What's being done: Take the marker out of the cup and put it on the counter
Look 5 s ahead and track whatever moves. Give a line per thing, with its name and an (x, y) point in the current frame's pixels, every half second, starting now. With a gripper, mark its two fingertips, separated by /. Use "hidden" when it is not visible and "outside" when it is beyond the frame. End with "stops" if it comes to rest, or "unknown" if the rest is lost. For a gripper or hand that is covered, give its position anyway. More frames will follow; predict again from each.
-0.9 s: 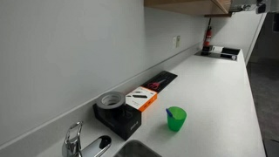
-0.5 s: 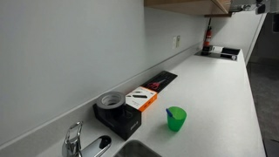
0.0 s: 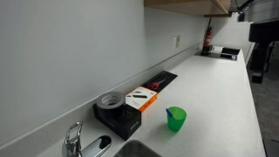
blue-capped marker: (173, 119) (173, 119) (173, 119) (173, 119) (173, 119) (173, 119) (173, 119) (174, 119) (176, 117) (177, 110) (181, 92)
black robot gripper: (256, 82)/(262, 72) (232, 97)/(241, 85) (217, 106)/(228, 93) (192, 113)/(206, 101) (170, 116)/(187, 105) (161, 117)/(178, 106) (159, 118)/(177, 108) (163, 117)/(177, 109) (170, 113)/(174, 109) (175, 105)/(178, 103) (181, 84)/(184, 82)

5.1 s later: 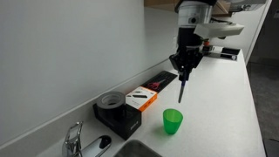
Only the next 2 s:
blue-capped marker: (182, 90) (192, 90) (197, 114) (193, 116) (196, 115)
black robot gripper: (182, 81)/(185, 79) (192, 82)/(195, 81) (191, 103)/(194, 101) (184, 102)/(191, 99) (175, 97)/(192, 92)

